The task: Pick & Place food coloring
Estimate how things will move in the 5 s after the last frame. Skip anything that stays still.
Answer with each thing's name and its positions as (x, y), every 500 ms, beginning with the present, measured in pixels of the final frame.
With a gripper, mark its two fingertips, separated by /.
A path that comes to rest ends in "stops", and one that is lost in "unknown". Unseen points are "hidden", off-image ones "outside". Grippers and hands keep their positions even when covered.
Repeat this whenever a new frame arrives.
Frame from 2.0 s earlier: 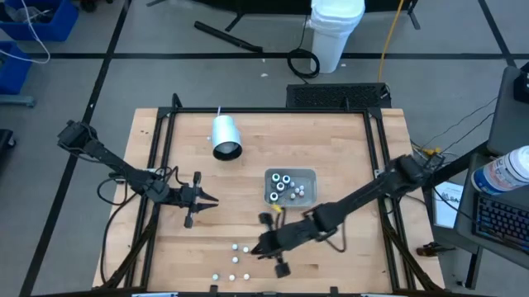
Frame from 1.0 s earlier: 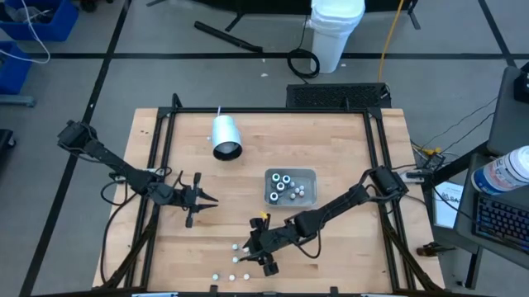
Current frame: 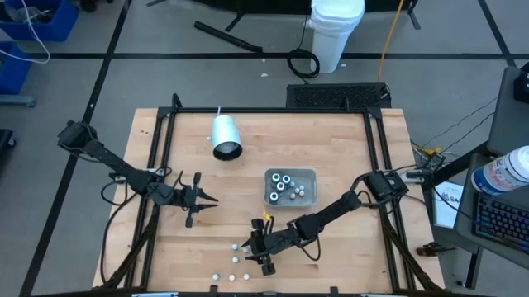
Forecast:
small white-capped food coloring bottle: (246, 250) (246, 250) (246, 250) (246, 250) (246, 250) (248, 245) (259, 229) (270, 212) (288, 190) (298, 182) (298, 180)
robot's right gripper: (243, 257)/(242, 246) (244, 255)/(243, 245) (243, 254)/(242, 244) (243, 255)/(242, 245) (243, 252)/(243, 248) (243, 248)/(242, 245) (255, 224)/(255, 220) (267, 214)/(266, 210) (291, 179)/(292, 176) (297, 179)/(298, 176) (292, 182)/(293, 179)

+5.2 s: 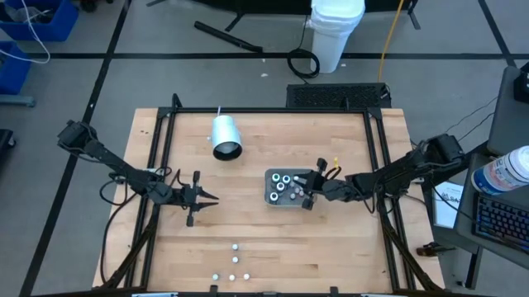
robot's right gripper: (292, 178)/(294, 175) (294, 179)/(295, 176) (294, 180)/(295, 177) (294, 183)/(295, 180) (293, 183)/(295, 180) (294, 181)/(295, 178) (293, 182)/(295, 178) (293, 182)/(296, 176) (293, 181)/(296, 174) (301, 204)/(301, 204) (320, 200)/(320, 200)

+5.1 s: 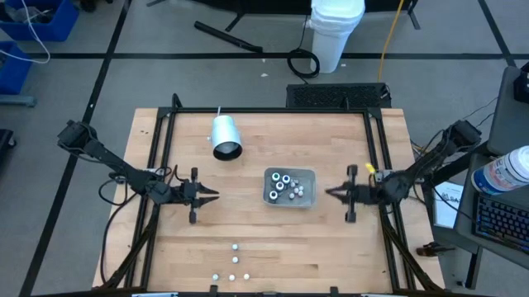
robot's left gripper: (220, 194)/(220, 198) (227, 208)/(227, 213) (233, 242)/(231, 246) (212, 270)/(211, 275) (212, 288)/(211, 293) (218, 274)/(213, 291) (219, 270)/(213, 287) (221, 268)/(216, 285) (222, 269)/(217, 286) (222, 271)/(216, 288) (223, 277)/(218, 289)
robot's right gripper: (325, 191)/(325, 191) (331, 180)/(331, 180) (327, 183)/(327, 183) (325, 184)/(325, 184) stops

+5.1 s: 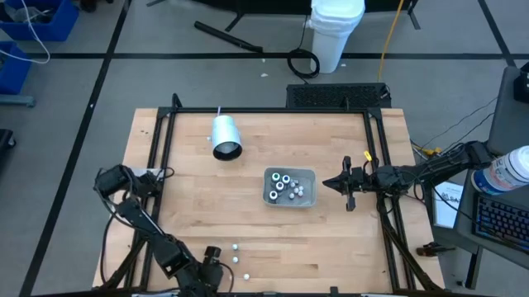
small white-capped food coloring bottle: hidden hidden hidden hidden hidden (248, 248) (274, 221) hidden hidden hidden hidden
robot's left gripper: (223, 278)/(218, 290) (220, 273)/(216, 286) (220, 271)/(215, 283) (218, 275)/(216, 280) (221, 279)/(218, 283) (255, 239)/(254, 244) (289, 203)/(288, 208) (308, 185)/(308, 189) (308, 179)/(309, 183) (307, 179)/(307, 184) (307, 184)/(307, 188)

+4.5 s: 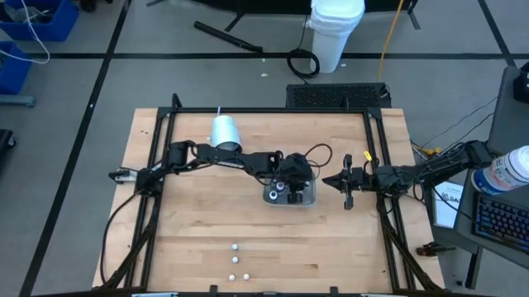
robot's left gripper: (307, 179)/(307, 184) (307, 184)/(307, 188) (309, 183)/(308, 192) (271, 190)/(269, 197) (226, 216)/(226, 217) (232, 212)/(232, 212) (224, 211)/(224, 212) stops
robot's right gripper: (323, 181)/(323, 181) (323, 180)/(323, 180) (323, 180)/(323, 180) (323, 180)/(323, 180) (323, 180)/(323, 180) (324, 190)/(324, 190) (316, 191)/(316, 191) (290, 223)/(290, 223) (254, 254)/(254, 254) (243, 283)/(241, 274) (245, 286)/(243, 273)

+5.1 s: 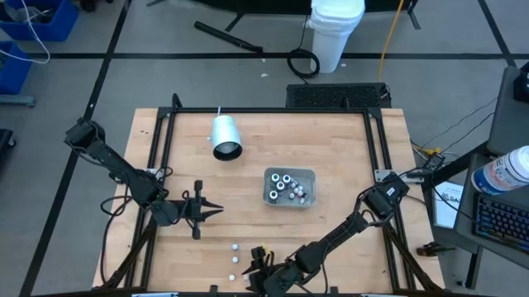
small white-capped food coloring bottle: (246, 276) (246, 276) (246, 276) (246, 276) (246, 276) (246, 276) (246, 276) (245, 275) (252, 260) (270, 225) (296, 189)
robot's right gripper: (245, 286)/(242, 274) (243, 284)/(241, 273) (244, 282)/(242, 273) (243, 282)/(242, 273) (244, 283)/(243, 274) (247, 281)/(246, 272) (244, 280)/(243, 273) (243, 277)/(243, 274) (246, 265)/(246, 261) (269, 221)/(269, 218) (295, 189)/(296, 186)

